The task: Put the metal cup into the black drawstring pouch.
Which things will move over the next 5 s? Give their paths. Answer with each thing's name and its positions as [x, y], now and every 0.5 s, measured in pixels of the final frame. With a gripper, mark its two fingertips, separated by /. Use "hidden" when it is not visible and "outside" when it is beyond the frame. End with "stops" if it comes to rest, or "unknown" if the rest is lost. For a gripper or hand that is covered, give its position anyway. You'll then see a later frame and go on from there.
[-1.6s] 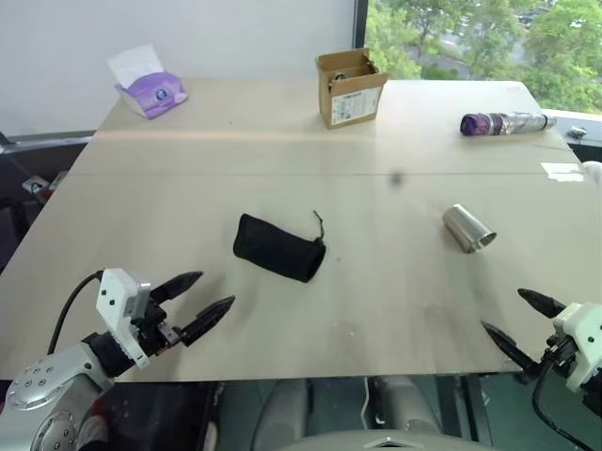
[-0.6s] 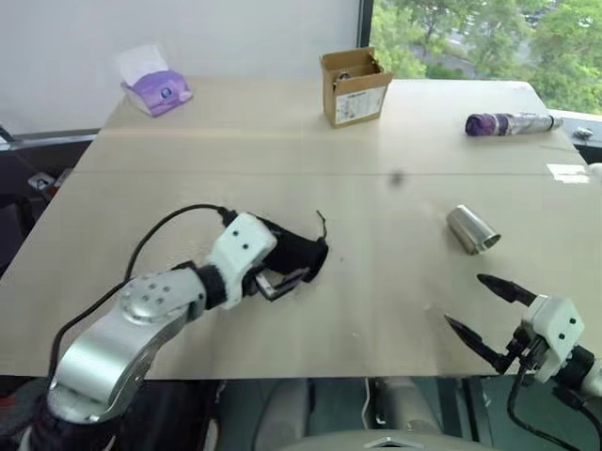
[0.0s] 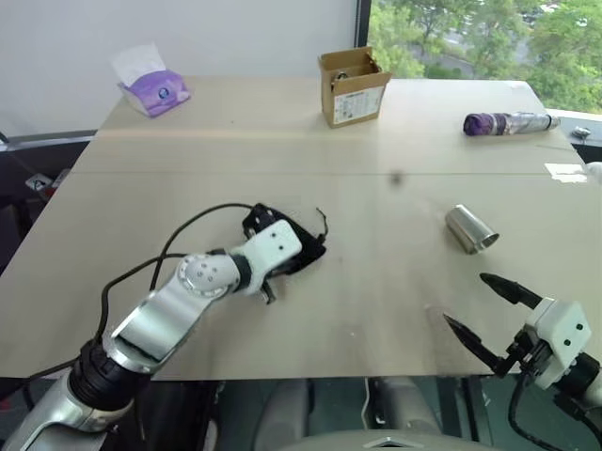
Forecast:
black drawstring pouch: [285, 241] [283, 215] [283, 194] [290, 193] [294, 190] [301, 186] [305, 184] [310, 184] [312, 187] stops
metal cup: [470, 228] [470, 228] [470, 228] [470, 228] [470, 228] [470, 228] [471, 222] [397, 195] [378, 210] [375, 223] [373, 220]
left gripper: [309, 243]/[314, 251] [283, 215]/[293, 230] [265, 191]/[277, 212] [272, 189]/[285, 206] [286, 188]/[289, 193] [293, 177]/[293, 181] [294, 172]/[295, 177] [297, 171]/[298, 176] [299, 178]/[311, 194] [301, 186]/[322, 213] [312, 190]/[323, 206]
right gripper: [443, 313]/[480, 274] [428, 302]/[465, 264] [414, 293]/[451, 254] [409, 285]/[445, 248] [420, 272]/[459, 244] [448, 243]/[483, 235] [455, 231]/[473, 224] [382, 210]/[400, 200] [365, 225]/[382, 214] [363, 239]/[380, 228] [360, 236]/[377, 225]

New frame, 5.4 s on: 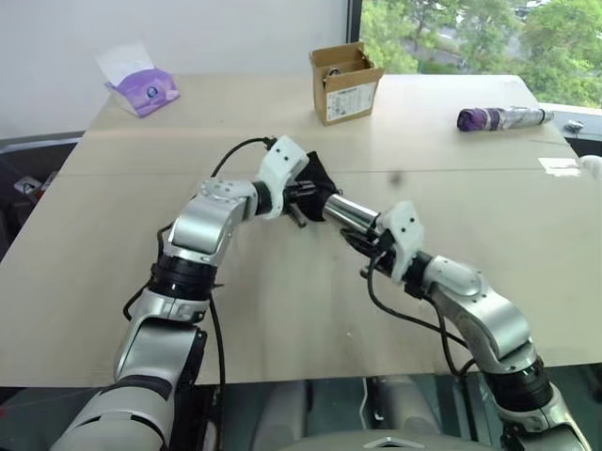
black drawstring pouch: [309, 187] [307, 181] [304, 174] [299, 177] [291, 185] [289, 189] [292, 191] [296, 192] [295, 189] [295, 191] [306, 197]
metal cup: [351, 214] [337, 205] [329, 196] hidden hidden hidden hidden [300, 197] [296, 194] [294, 197] hidden
left gripper: [314, 184]/[317, 190] [318, 183]/[321, 189] [324, 183]/[325, 189] [326, 184]/[328, 190] [330, 183]/[332, 189] [327, 181]/[330, 186] [315, 176]/[318, 181] [303, 171]/[305, 177] [294, 166]/[295, 171] [290, 168]/[291, 174] [316, 158]/[322, 169]
right gripper: [340, 231]/[357, 219] [326, 219]/[342, 209] [317, 206]/[333, 198] [311, 201]/[326, 193] [300, 205]/[315, 194] [297, 213]/[320, 194] [311, 217]/[333, 195] [325, 221]/[346, 196] [317, 203]/[328, 189] [319, 187]/[324, 182] [342, 170]/[346, 166]

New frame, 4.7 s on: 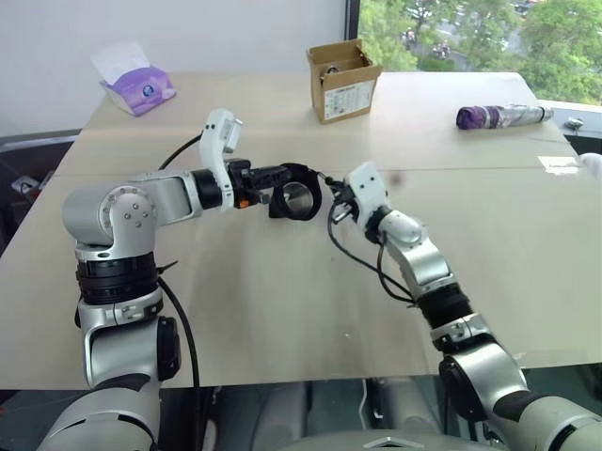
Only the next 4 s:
black drawstring pouch: [295, 193] [314, 200] [329, 206] [329, 206] [330, 207] [331, 211] [331, 215] [330, 207] [328, 201]
left gripper: [291, 170]/[292, 176] [332, 150]/[342, 165] [368, 134]/[384, 157] [373, 141]/[385, 161] [375, 156]/[383, 172] [372, 182]/[378, 193] [369, 205]/[373, 211] [303, 204]/[325, 216] [233, 218]/[270, 232]
right gripper: [325, 181]/[329, 178] [353, 163]/[357, 158] [375, 148]/[379, 143] [376, 150]/[380, 145] [389, 150]/[393, 146] [420, 150]/[423, 146] [446, 157]/[450, 153] [450, 215]/[474, 200] [461, 273]/[499, 247]

